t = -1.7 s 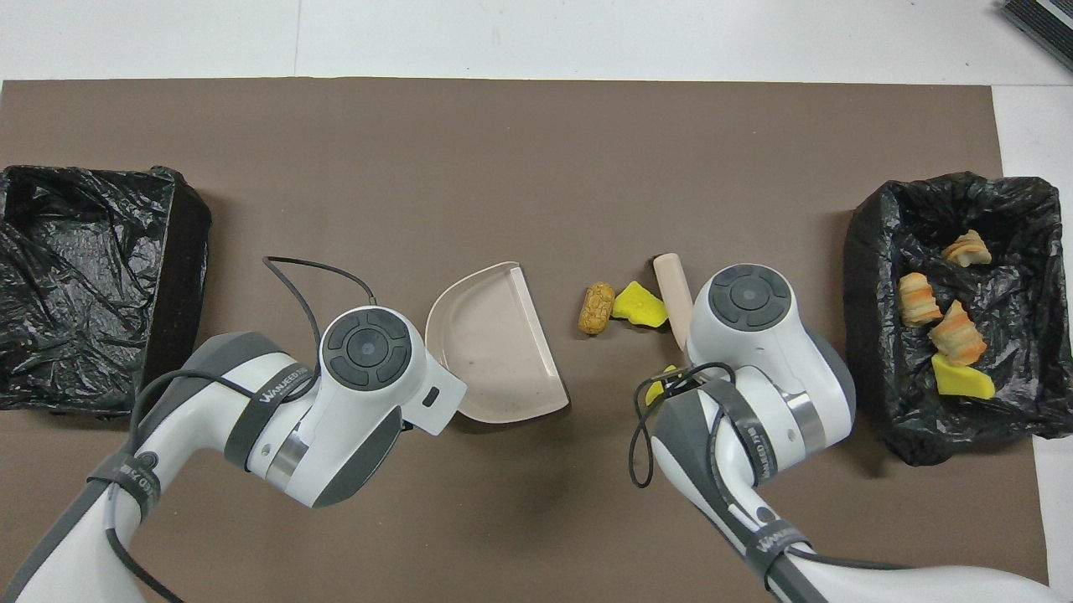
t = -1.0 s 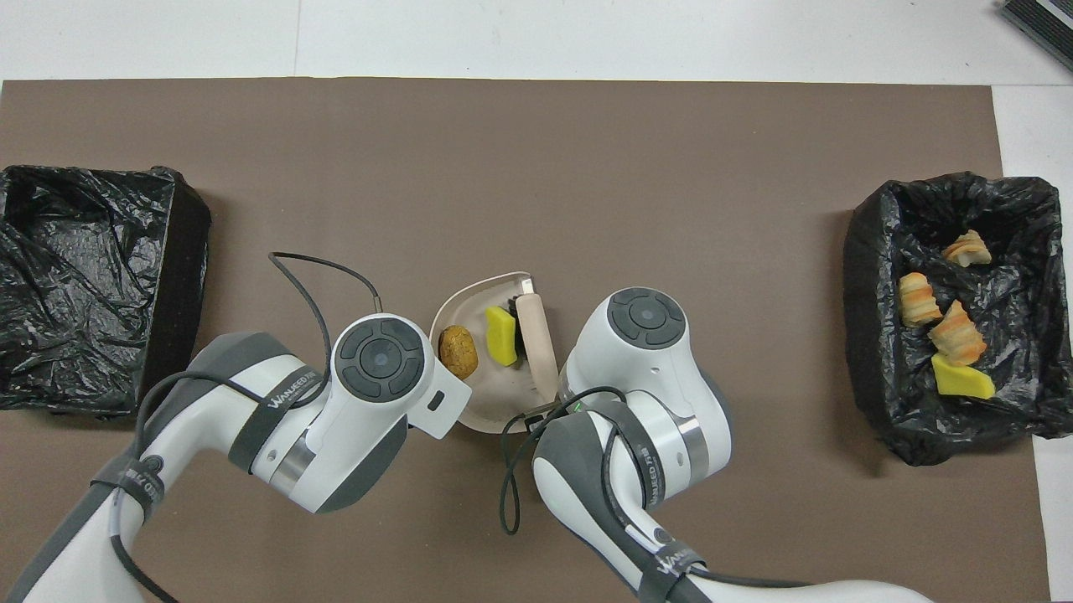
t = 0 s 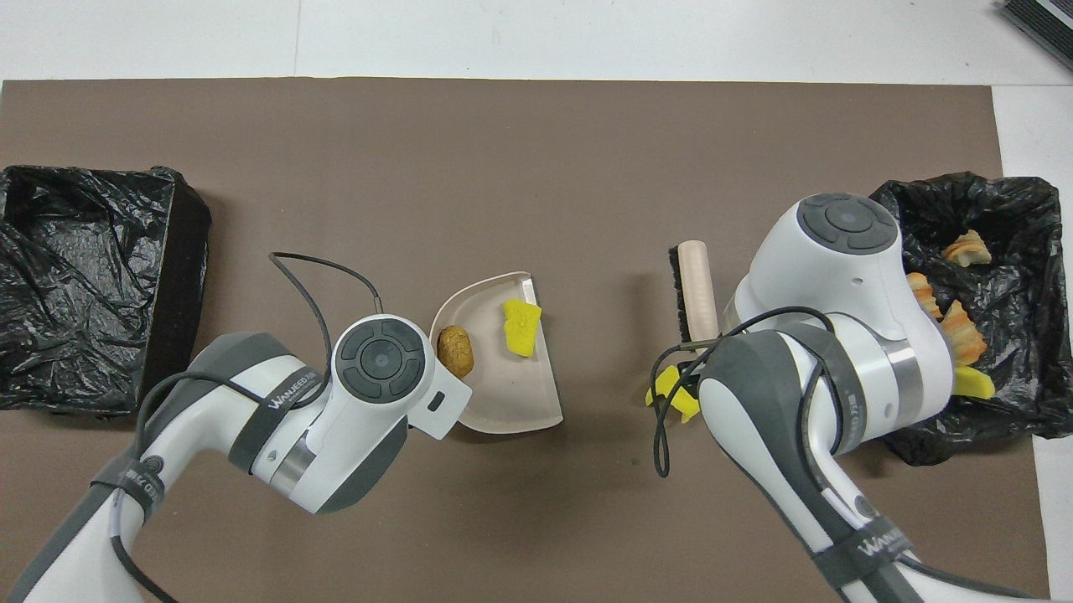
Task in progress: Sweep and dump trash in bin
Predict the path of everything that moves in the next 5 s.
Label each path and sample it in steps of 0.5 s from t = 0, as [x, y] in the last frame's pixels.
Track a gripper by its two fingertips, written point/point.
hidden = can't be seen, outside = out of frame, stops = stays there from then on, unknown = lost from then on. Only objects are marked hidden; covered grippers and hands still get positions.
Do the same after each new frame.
beige dustpan: [481, 357] [481, 357] [481, 357] [481, 357] [481, 357] [481, 357] [481, 357] [481, 357] [478, 360] [456, 356] [317, 328]
beige hand brush: [702, 343] [730, 413] [730, 461] [646, 444] [568, 432] [572, 426] [591, 427] stops
brown nugget: [454, 350] [454, 350] [454, 350] [454, 350] [454, 351] [454, 352] [454, 352] [454, 352] [453, 355] [432, 348] [288, 322]
yellow sponge wedge: [521, 327] [521, 327] [521, 326] [517, 326] [510, 324] [501, 323] [501, 323] [501, 323] [500, 326] [482, 320] [345, 288]
yellow L-shaped sponge piece: [676, 392] [676, 392] [658, 390] [588, 383] [518, 383] [491, 394] [491, 394] [491, 394] [490, 395] [466, 391] [329, 367]
robot's left gripper: [398, 386]/[394, 365] [398, 387]/[394, 365] [398, 388]/[394, 366] [398, 388]/[394, 367] [398, 388]/[394, 367] [398, 388]/[394, 367] [398, 388]/[394, 367] [398, 388]/[394, 367] [396, 390]/[392, 369] [375, 381]/[372, 360] [250, 349]/[248, 325]
robot's right gripper: [723, 396]/[705, 398] [736, 464]/[716, 461] [726, 524]/[708, 519] [662, 496]/[645, 491] [578, 480]/[561, 480] [575, 477]/[559, 480] [623, 466]/[606, 469] [615, 481]/[598, 484] [619, 477]/[602, 480] stops

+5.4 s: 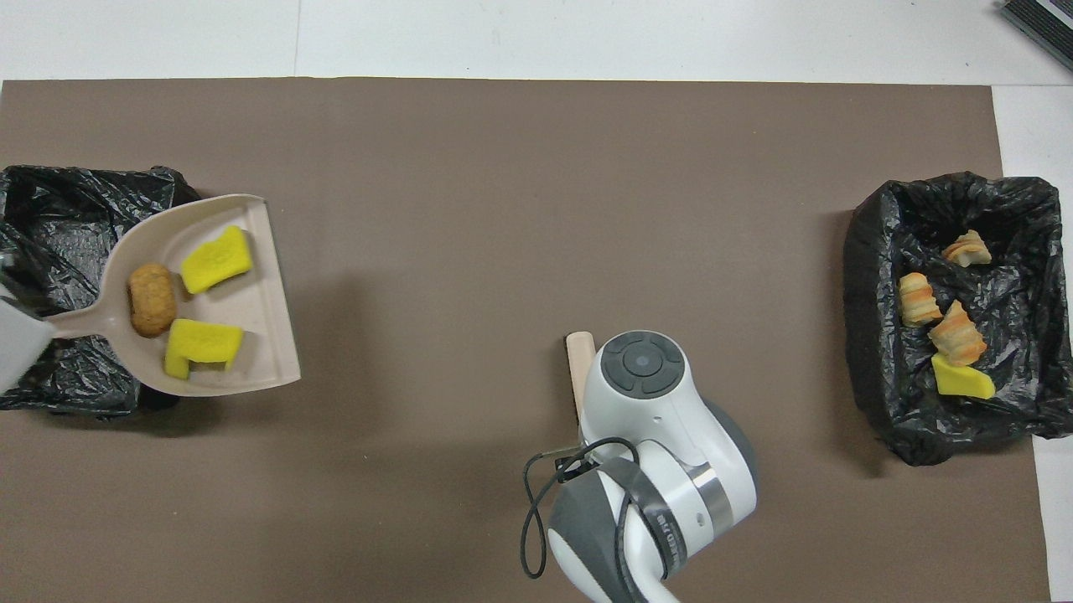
beige dustpan: [188, 301] [12, 293] hidden hidden hidden hidden [0, 343] hidden hidden hidden hidden
beige hand brush: [590, 434] [528, 468] [515, 475] stops
brown nugget: [153, 298] hidden hidden hidden hidden hidden [56, 363] [72, 363] stops
yellow sponge wedge: [216, 260] [4, 246] hidden hidden hidden hidden [47, 303] [42, 311] stops
yellow L-shaped sponge piece: [201, 345] [9, 342] hidden hidden hidden hidden hidden hidden [0, 379] [5, 366] [10, 355]
robot's left gripper: [62, 342]/[57, 316] outside outside outside outside outside outside outside outside outside outside
robot's right gripper: [614, 479]/[597, 482] [542, 515]/[525, 516] [529, 525]/[508, 527] [544, 516]/[478, 524] [634, 391]/[557, 404] [832, 279]/[755, 297] [942, 265]/[858, 274] [1002, 296]/[914, 298] stops

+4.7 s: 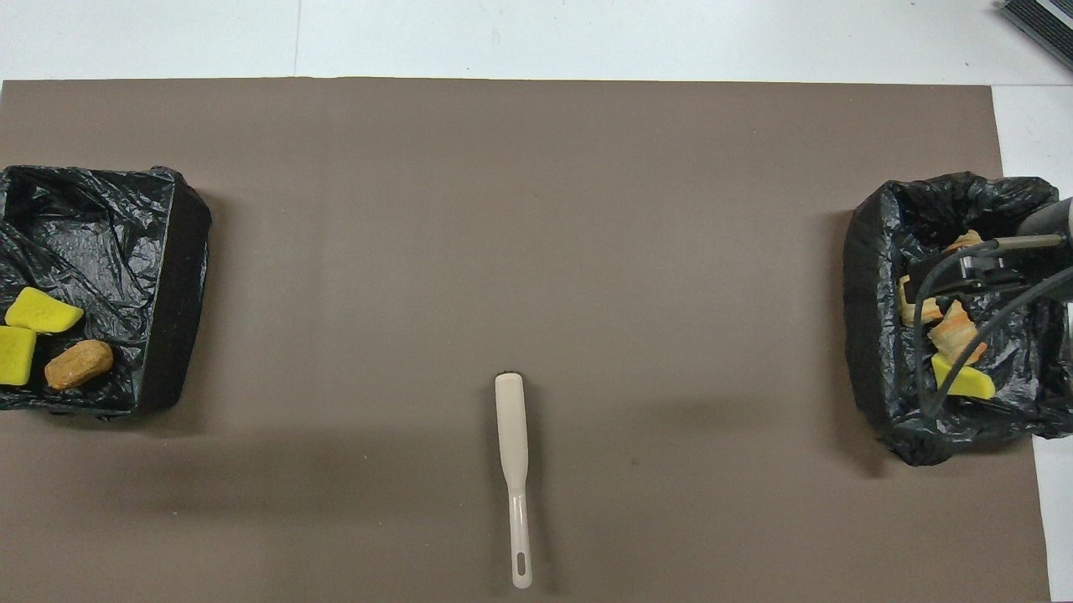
beige dustpan: hidden hidden hidden [178, 224] [313, 198] [433, 210] [490, 235] [497, 241] stops
robot's left gripper: outside outside outside [30, 331]/[5, 311] [289, 298]/[263, 289] [455, 290]/[432, 291] [515, 310]/[493, 313] [524, 314]/[502, 317] [543, 309]/[486, 313] [477, 264]/[409, 265] [304, 223]/[220, 219]

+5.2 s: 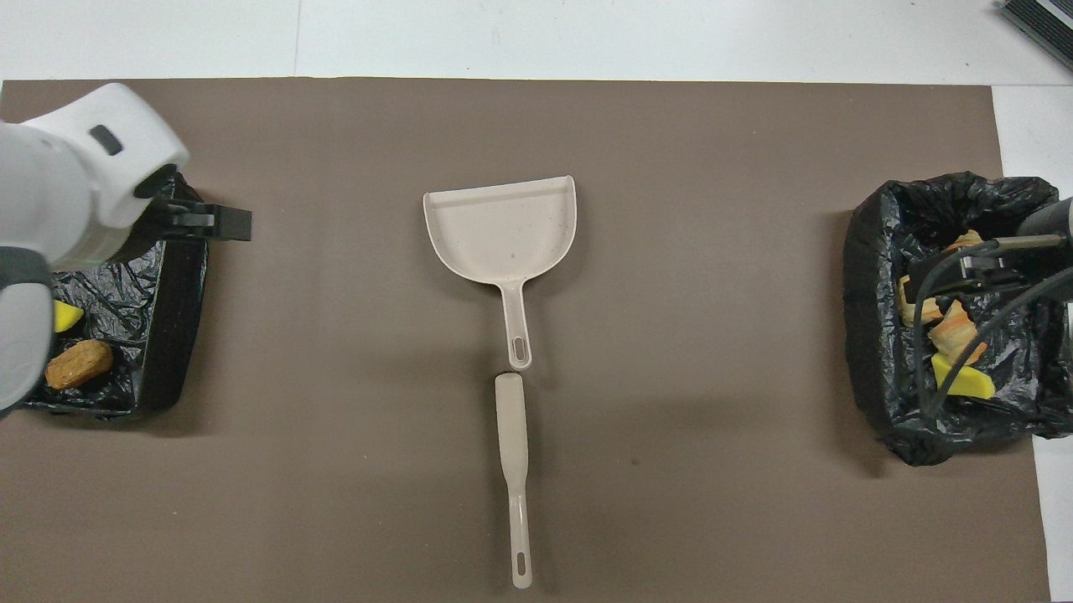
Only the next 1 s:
robot's left gripper: [235, 226]/[143, 221] [44, 272]/outside outside

